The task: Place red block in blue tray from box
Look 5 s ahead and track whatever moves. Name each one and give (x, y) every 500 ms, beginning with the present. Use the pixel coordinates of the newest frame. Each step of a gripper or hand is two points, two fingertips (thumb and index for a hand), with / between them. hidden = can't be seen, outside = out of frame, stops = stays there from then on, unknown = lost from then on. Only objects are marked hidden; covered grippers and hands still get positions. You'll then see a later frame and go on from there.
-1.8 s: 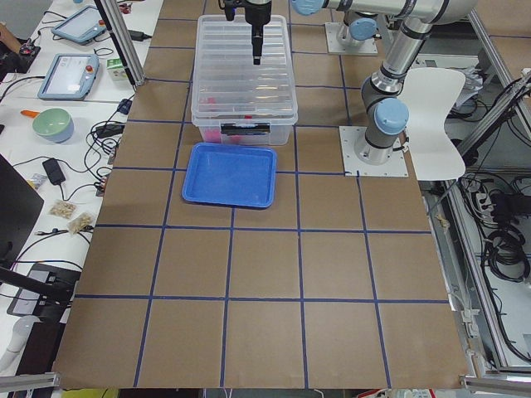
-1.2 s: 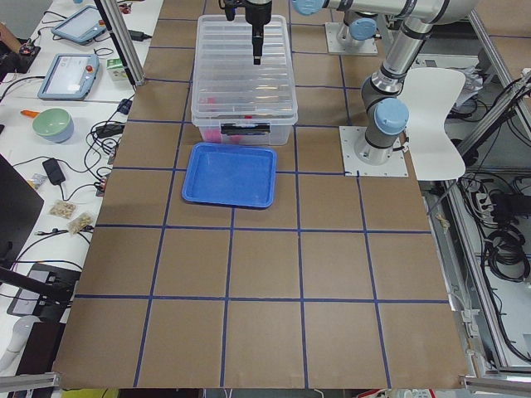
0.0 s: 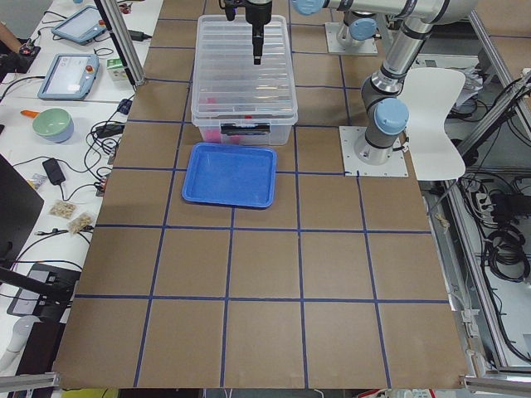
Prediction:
clear plastic box lid: (244, 66) (244, 66) (244, 65) (244, 65) (244, 58) (243, 51) (243, 47) (243, 43) (243, 40) stops
robot's left gripper: (257, 64)/(258, 48) (257, 64)/(258, 48) (258, 64)/(258, 49) (258, 65)/(258, 49) (257, 64)/(258, 49) (258, 64)/(258, 48) (258, 64)/(258, 48) (258, 64)/(258, 49) (258, 65)/(258, 49) (259, 66)/(253, 50) (264, 77)/(245, 65)
robot's right gripper: (252, 8)/outside (246, 20)/(247, 10) (246, 25)/(246, 15) (245, 26)/(246, 16) (244, 22)/(244, 12) (242, 15)/(243, 4) (242, 8)/outside (240, 2)/outside (240, 1)/outside (242, 2)/outside (243, 5)/outside

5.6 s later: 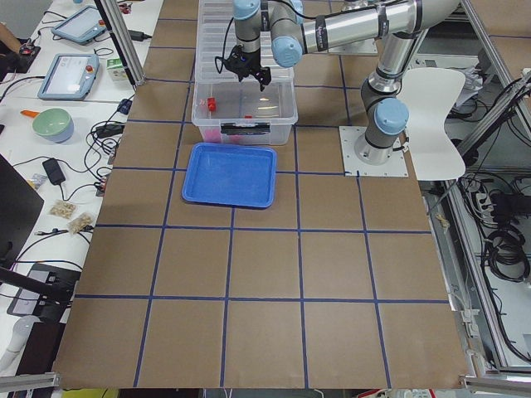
red block: (246, 119) (246, 119) (246, 119) (246, 119) (246, 119) (246, 119) (246, 118) (244, 116) (240, 109) (236, 102) (234, 112)
robot's left gripper: (262, 91)/(243, 82) (262, 95)/(242, 89) (260, 101)/(241, 95) (262, 109)/(243, 104) (261, 118)/(242, 112) (259, 123)/(241, 116) (255, 126)/(243, 121) (249, 123)/(243, 120) (248, 110)/(241, 107) (246, 90)/(240, 85) (239, 119)/(236, 112)
robot's right gripper: (242, 4)/outside (243, 2)/outside (243, 2)/outside outside outside outside stops

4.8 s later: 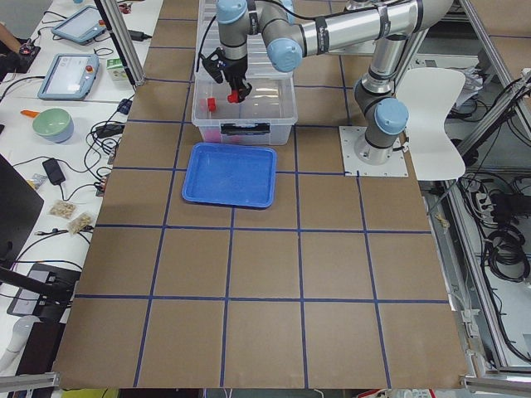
red block: (234, 97) (235, 135) (236, 151) (237, 165) (239, 178) stops
robot's left gripper: (241, 103)/(236, 97) (238, 142)/(237, 134) (236, 175)/(237, 167) (236, 183)/(239, 166) (241, 144)/(243, 124) (257, 77)/(256, 61) (261, 61)/(261, 46) (257, 61)/(257, 46) (250, 65)/(250, 49) stops
robot's right gripper: outside outside outside outside outside outside outside outside outside (250, 1)/outside (248, 5)/outside

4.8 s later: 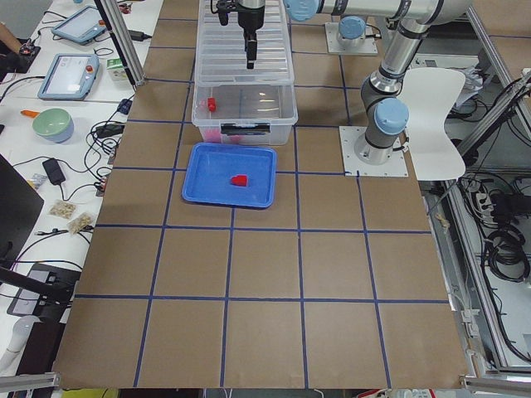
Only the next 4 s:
clear plastic box lid: (243, 39) (243, 46) (244, 53) (244, 60) (244, 63) stops
human hand: (23, 48)/(27, 51) (23, 48)/(27, 51) (23, 48)/(27, 51) (23, 48)/(27, 51) (20, 49)/(19, 53) (17, 50)/(12, 54) outside outside outside
robot's right gripper: (249, 3)/outside (247, 8)/outside (247, 14)/(248, 4) (247, 17)/(248, 7) (247, 20)/(248, 9) (244, 16)/(246, 6) outside outside outside

